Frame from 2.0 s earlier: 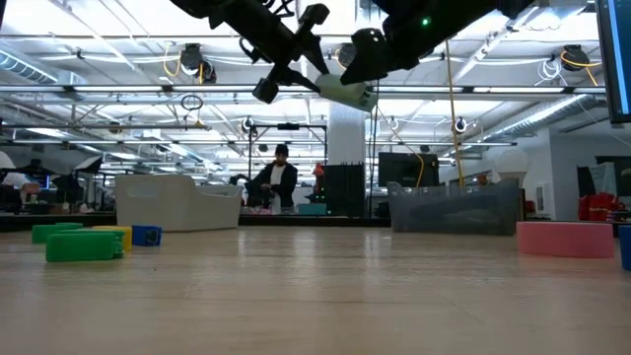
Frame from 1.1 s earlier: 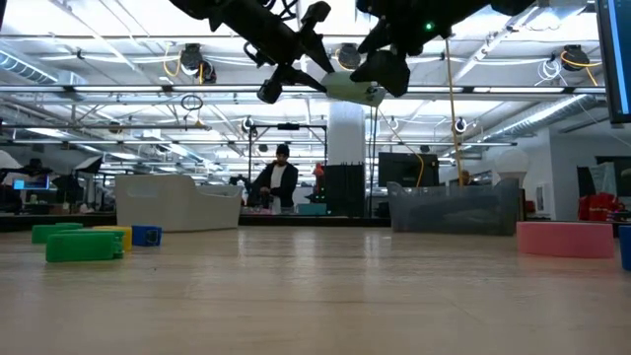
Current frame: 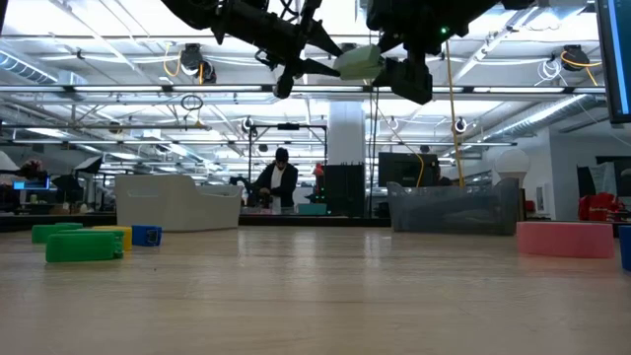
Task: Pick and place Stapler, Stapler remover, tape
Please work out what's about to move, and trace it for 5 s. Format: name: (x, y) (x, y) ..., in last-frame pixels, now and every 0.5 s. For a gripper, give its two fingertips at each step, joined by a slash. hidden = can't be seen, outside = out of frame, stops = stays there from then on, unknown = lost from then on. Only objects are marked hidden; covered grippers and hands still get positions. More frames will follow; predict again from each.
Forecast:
pale green stapler: (360, 64) (359, 57) (361, 54) (361, 54) (362, 53) (362, 53) (364, 53) (374, 58) (407, 60) (418, 81) (424, 110)
robot's left gripper: (339, 70)/(343, 57) (338, 69)/(342, 56) (339, 66)/(342, 53) (340, 64)/(343, 51) (340, 65)/(342, 52) (339, 67)/(342, 53) (339, 69)/(342, 50) (334, 70)/(340, 50) (321, 102)/(332, 84) (316, 111)/(330, 95) (311, 118)/(326, 103)
robot's right gripper: (376, 84)/(379, 54) (369, 75)/(371, 45) (368, 73)/(371, 44) (368, 72)/(370, 43) (365, 68)/(367, 45) (365, 61)/(366, 50) (367, 60)/(369, 49) (380, 63)/(382, 53) (413, 57)/(417, 49) (423, 68)/(431, 65) (428, 110)/(432, 109)

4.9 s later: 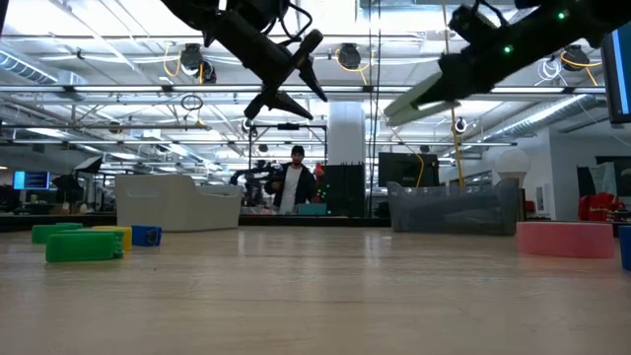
pale green stapler: (421, 102) (434, 143) (441, 166) (442, 186) (443, 195) (445, 200) (447, 207) stops
robot's left gripper: (313, 116)/(327, 101) (318, 112)/(333, 97) (321, 108)/(335, 94) (321, 118)/(335, 103) (322, 126)/(336, 109) (322, 125)/(336, 109) (323, 125)/(337, 109) (328, 121)/(341, 103) (304, 143)/(319, 124) (183, 179)/(194, 171) (136, 179)/(135, 171)
robot's right gripper: (424, 101)/(429, 100) (436, 139)/(439, 139) (442, 163)/(445, 163) (438, 179)/(440, 177) (440, 191)/(442, 189) (446, 196)/(448, 193) (454, 202)/(456, 197) (452, 165)/(457, 164) (477, 91)/(478, 100) (500, 94)/(499, 104) (491, 89)/(490, 101)

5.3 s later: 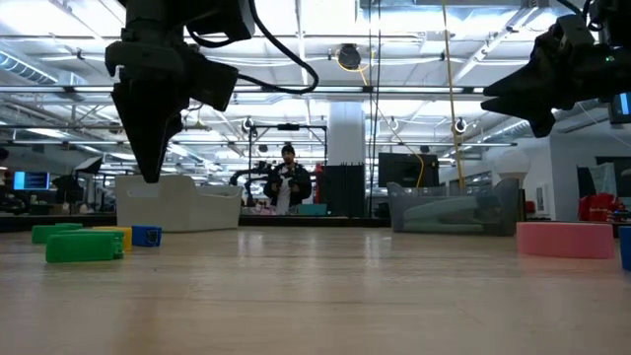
blue staple remover: (146, 236) (146, 236) (146, 236) (146, 236) (149, 236) (151, 236) (151, 236) (153, 236) (184, 218) (251, 175) (347, 89)
robot's left gripper: (149, 180)/(145, 176) (175, 174)/(146, 178) (173, 216)/(140, 222) (171, 214)/(137, 221) (159, 229)/(119, 237) (159, 237)/(120, 246) (163, 239)/(125, 249) (158, 241)/(133, 247) (159, 242)/(145, 246) (251, 182)/(244, 184) (359, 87)/(361, 85)
robot's right gripper: (484, 94)/(483, 107) (481, 95)/(480, 108) (481, 95)/(480, 108) (481, 96)/(480, 109) (481, 96)/(480, 110) (481, 96)/(480, 110) (481, 96)/(480, 110) (481, 96)/(480, 110) (481, 96)/(480, 110) (478, 78)/(477, 93) (462, 37)/(454, 54)

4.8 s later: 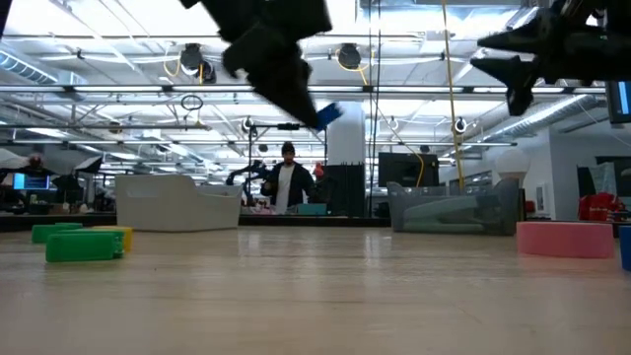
blue staple remover: (326, 115) (371, 59) (365, 55) (359, 48) hidden hidden hidden hidden hidden hidden hidden
robot's left gripper: (321, 127)/(319, 127) (374, 66)/(378, 63) (358, 71)/(363, 71) (353, 58)/(358, 59) (353, 52)/(359, 52) (349, 48)/(356, 47) (351, 45)/(358, 44) (352, 46)/(359, 44) (352, 46)/(358, 45) (352, 47)/(358, 46) (347, 49)/(361, 48)
robot's right gripper: (476, 46)/(470, 63) (443, 33)/(435, 49) (400, 25)/(393, 51) (374, 29)/(375, 52) (355, 30)/(358, 51) (348, 32)/(354, 53) (351, 28)/(357, 47) (352, 31)/(356, 43) (353, 35)/(355, 43) stops

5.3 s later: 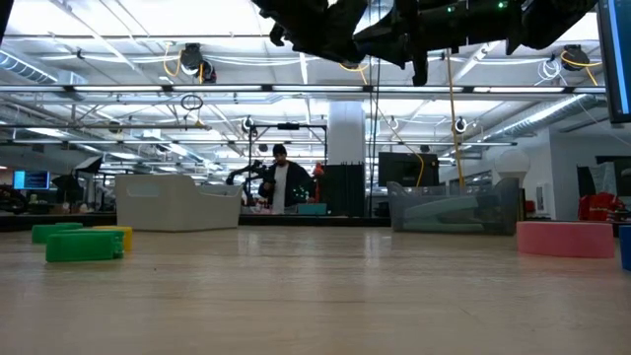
blue staple remover: (359, 47) (406, 93) (457, 140) (491, 167) (496, 189) (494, 207) stops
robot's left gripper: (342, 57)/(357, 57) (327, 76)/(342, 77) (330, 78)/(346, 78) (330, 78)/(346, 78) (330, 90)/(347, 86) (345, 115)/(356, 101) (326, 117)/(334, 99) (327, 113)/(334, 94) (270, 126)/(273, 108) (111, 160)/(103, 148) (105, 173)/(88, 168)
robot's right gripper: (357, 41)/(360, 48) (398, 85)/(402, 89) (452, 142)/(457, 143) (479, 168)/(485, 169) (481, 183)/(487, 184) (483, 190)/(489, 190) (483, 192)/(491, 192) (474, 186)/(482, 187) (448, 116)/(453, 121) (454, 94)/(458, 100) (454, 94)/(458, 100)

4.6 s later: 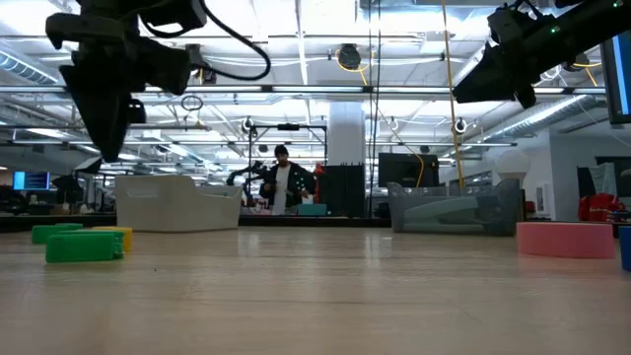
green staple remover: (57, 234) (57, 234) (57, 234) (57, 234) (57, 234) (60, 234) (64, 234) (70, 234) (151, 179) (253, 87) (286, 22)
robot's left gripper: (109, 161)/(101, 150) (92, 180)/(69, 177) (92, 203)/(63, 203) (82, 218)/(51, 220) (84, 218)/(50, 219) (74, 244)/(39, 249) (71, 245)/(37, 250) (63, 246)/(48, 249) (147, 201)/(139, 201) (266, 90)/(266, 84) (284, 35)/(286, 21)
robot's right gripper: (454, 94)/(458, 100) (454, 94)/(458, 100) (454, 94)/(458, 100) (454, 94)/(458, 100) (454, 94)/(458, 100) (454, 94)/(458, 100) (454, 94)/(458, 100) (454, 93)/(458, 99) (436, 53)/(436, 62) (403, 40)/(396, 58) (368, 16)/(359, 28)

